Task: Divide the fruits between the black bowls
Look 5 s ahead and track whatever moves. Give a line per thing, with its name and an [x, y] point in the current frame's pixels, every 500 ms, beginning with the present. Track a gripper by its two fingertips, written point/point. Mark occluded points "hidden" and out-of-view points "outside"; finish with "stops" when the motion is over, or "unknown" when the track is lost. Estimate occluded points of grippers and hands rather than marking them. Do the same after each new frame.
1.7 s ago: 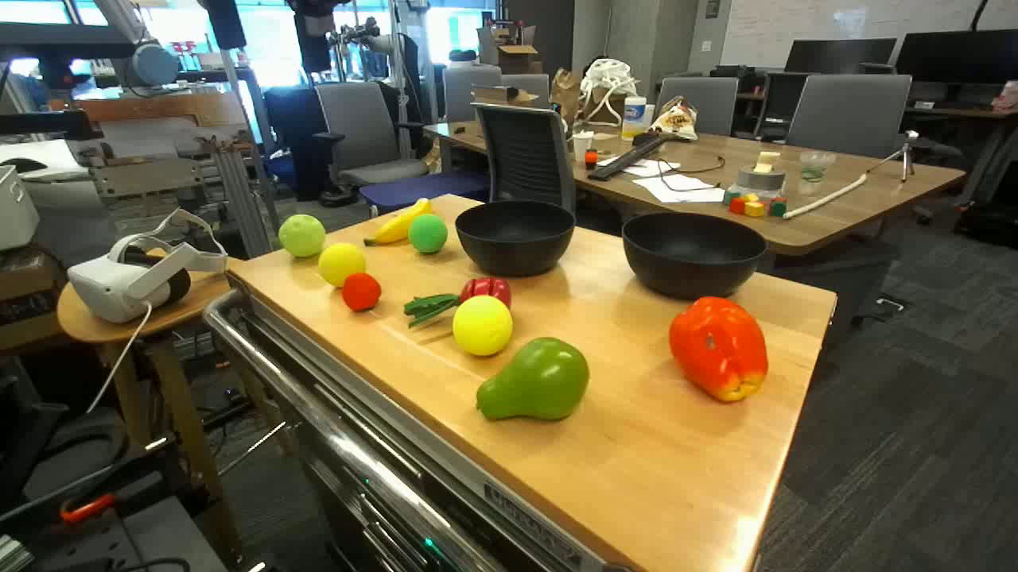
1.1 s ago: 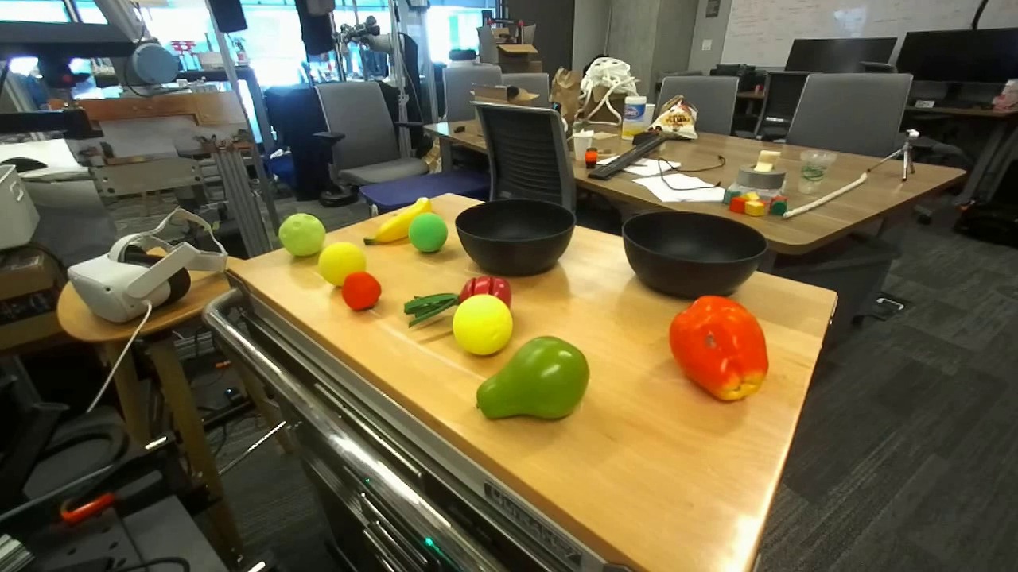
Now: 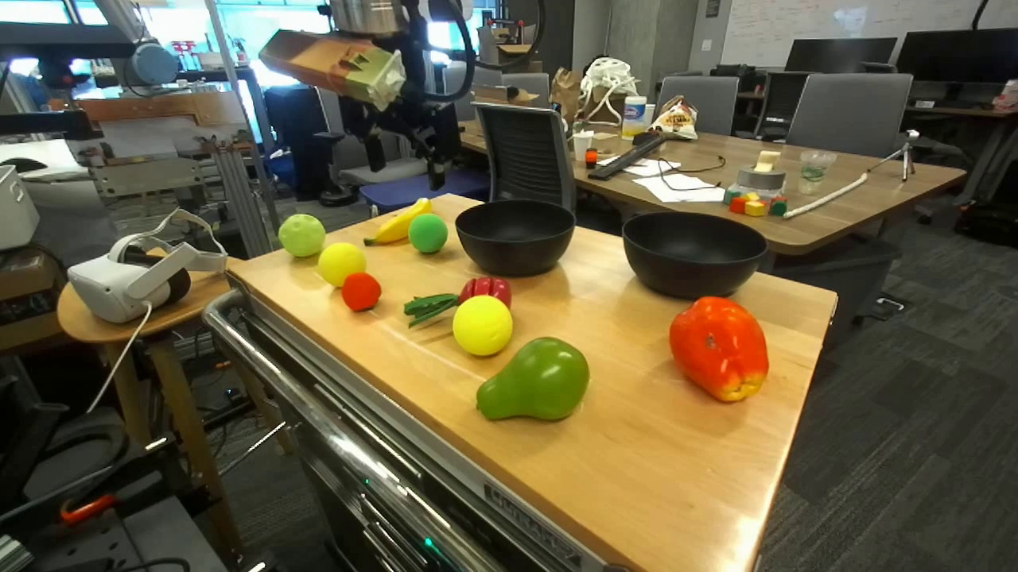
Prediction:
yellow ball-shaped fruit: [342, 264] [342, 264] [342, 264] [342, 264] [341, 265] [367, 211] [398, 149] [434, 184] [470, 219] [504, 245] [522, 240]
gripper: [437, 189]/[381, 173] [403, 249]/[350, 232] [390, 260]/[338, 242] [383, 256]/[333, 241] [365, 268]/[317, 252] [368, 273]/[338, 265] [419, 157]/[387, 165] [508, 155]/[478, 169] [535, 183]/[495, 200] [483, 134]/[432, 154] [423, 160]/[372, 171]

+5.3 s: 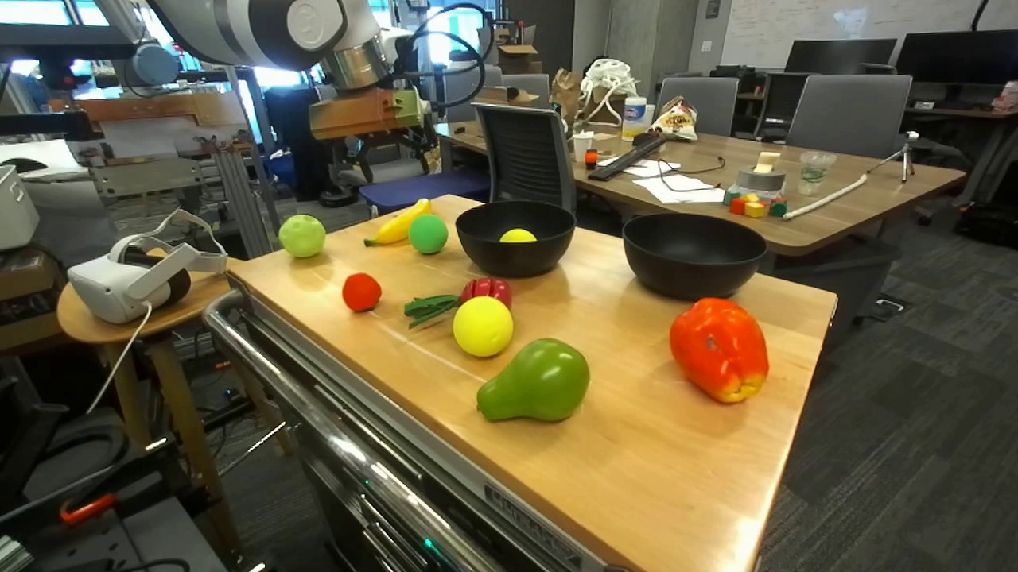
yellow banana: [401, 224] [401, 224] [402, 222] [404, 222] [404, 218] [403, 217] [403, 217] [418, 197] [489, 133] [530, 128] [523, 175]
gripper: [424, 170]/[373, 181] [431, 201]/[380, 210] [442, 212]/[392, 219] [441, 218]/[392, 222] [439, 211]/[390, 214] [435, 209]/[388, 211] [425, 229]/[395, 229] [431, 200]/[410, 201] [501, 101]/[478, 104] [584, 132]/[554, 134] [555, 179]/[527, 178]

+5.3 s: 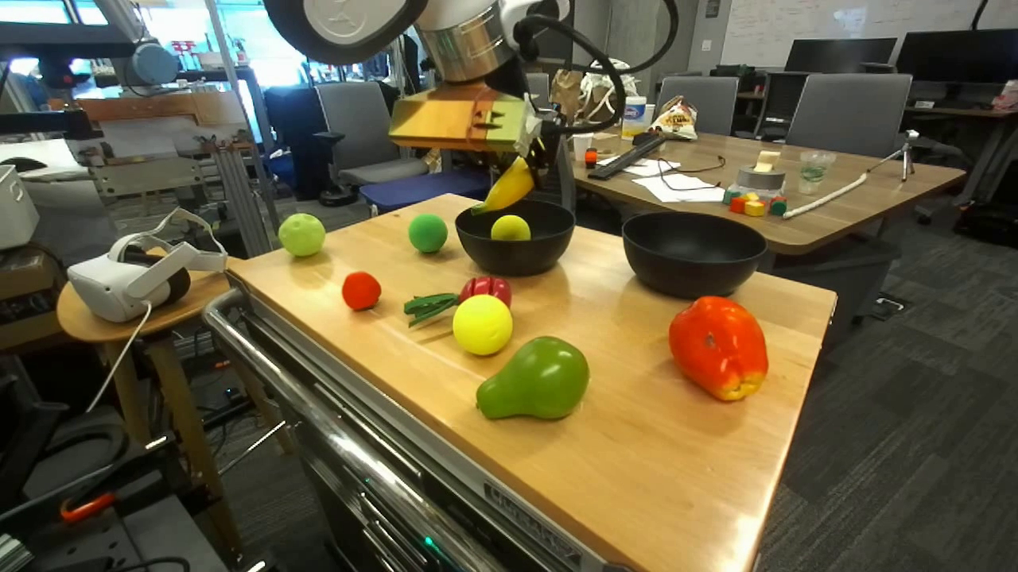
yellow banana: [507, 188] [503, 210] [529, 218] [546, 218] stops
light green round fruit: [302, 235] [302, 235] [302, 235] [302, 235] [302, 235] [302, 235] [302, 235] [307, 232] [330, 218] [353, 203] [468, 129]
gripper: [540, 188]/[513, 186] [532, 210]/[507, 208] [543, 200]/[506, 199] [521, 151]/[462, 146] [437, 144]/[379, 129] [427, 151]/[368, 136] [343, 177]/[286, 163] [319, 224]/[263, 212] [325, 255]/[286, 252] [349, 235]/[325, 234] [485, 157]/[476, 160]

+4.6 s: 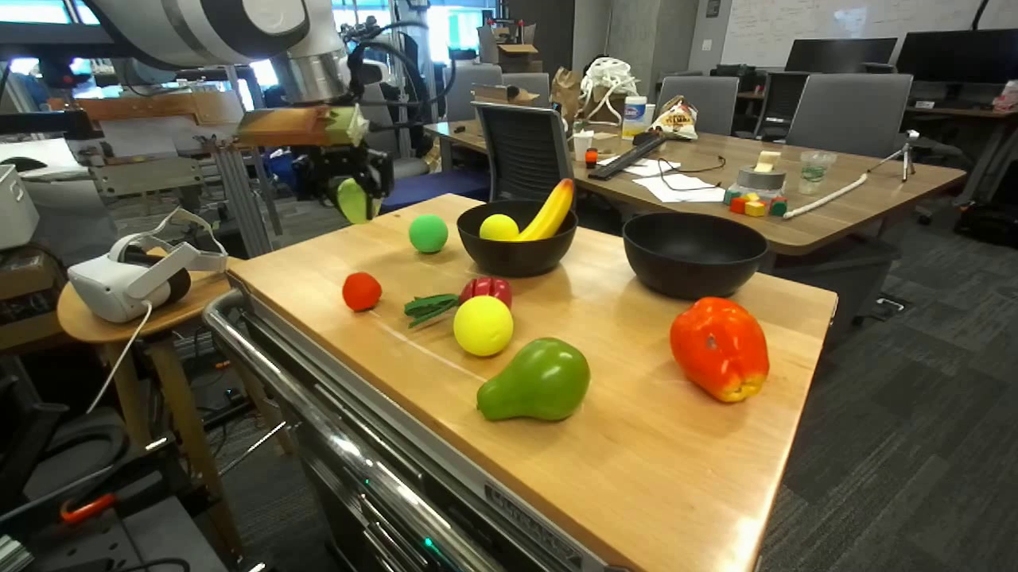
light green round fruit: [358, 200] [488, 121] [511, 168] [507, 196] [500, 221] [488, 229] stops
gripper: [372, 221]/[350, 222] [513, 144]/[505, 148] [529, 193]/[521, 196] [522, 222]/[506, 228] [507, 212]/[451, 222] [453, 199]/[391, 201] [442, 199]/[380, 199] [529, 179]/[457, 197] [591, 187]/[502, 203] [666, 183]/[570, 209] [763, 262]/[650, 270]

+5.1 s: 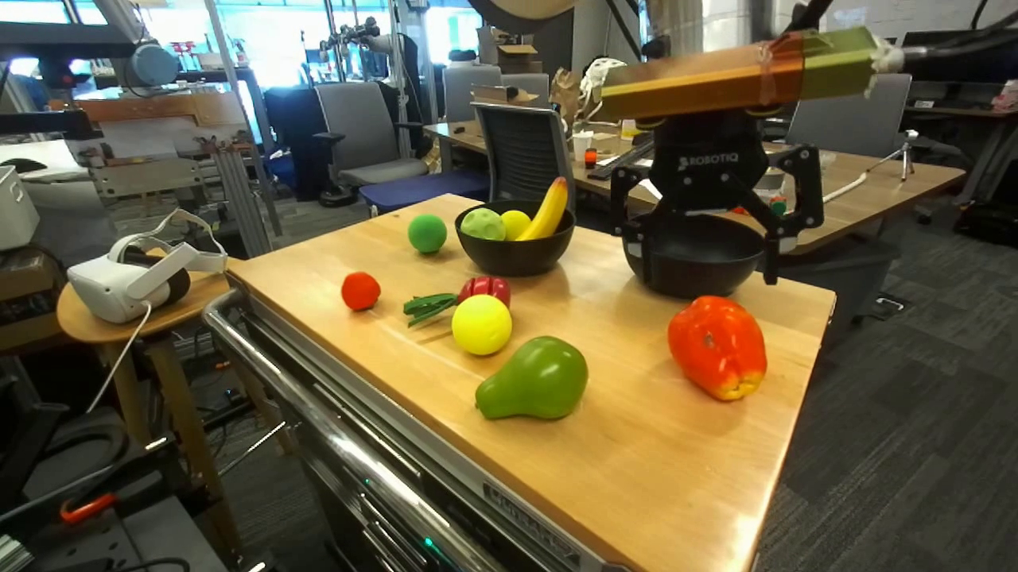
large red-orange fruit: [717, 346] [717, 346] [697, 335] [685, 304] [687, 261] [690, 219] [692, 223] [694, 239] stops
gripper: [768, 283]/[655, 285] [769, 336]/[658, 323] [734, 365]/[650, 347] [734, 299]/[651, 292] [750, 123]/[671, 144] [725, 214]/[657, 224] [721, 215]/[655, 224] [732, 210]/[649, 221] [777, 230]/[668, 228] [701, 344]/[603, 306] [625, 371]/[556, 322]

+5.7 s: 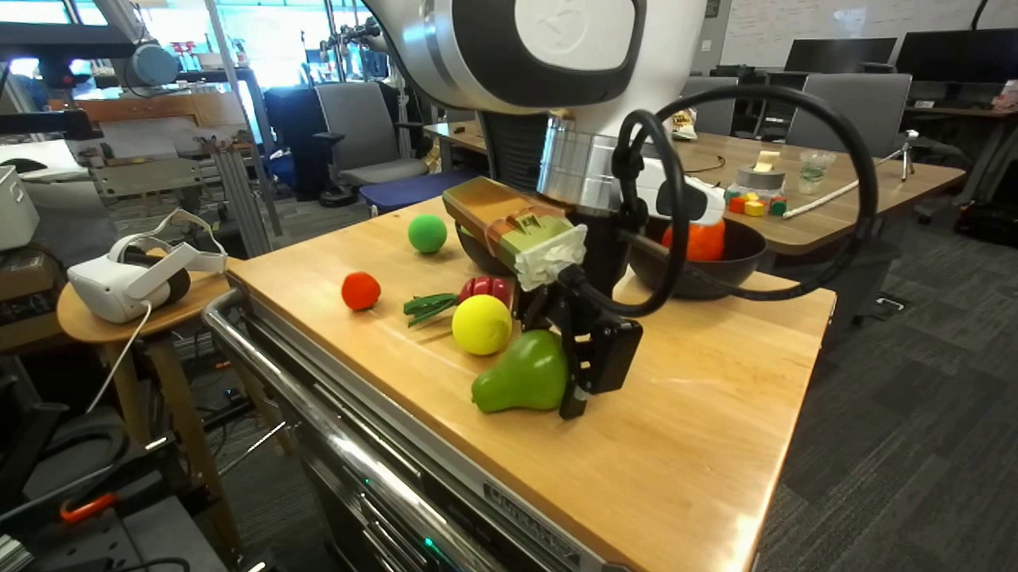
large red-orange fruit: [694, 240] [694, 240] [694, 240] [694, 240] [694, 241] [694, 243] [688, 243] [678, 242] [670, 242] [665, 244] [662, 245]
green pear: [528, 373] [557, 342] [634, 262] [688, 212] [689, 211] [691, 209] [697, 223] [705, 252] [709, 266] stops
gripper: [570, 419]/[532, 378] [589, 404]/[548, 369] [712, 250]/[650, 259] [759, 206]/[699, 229] [780, 169]/[723, 198] [739, 199]/[687, 220] [743, 208]/[671, 233] [768, 198]/[689, 225] [774, 241]/[686, 249] [732, 273]/[650, 249] [699, 291]/[626, 258]

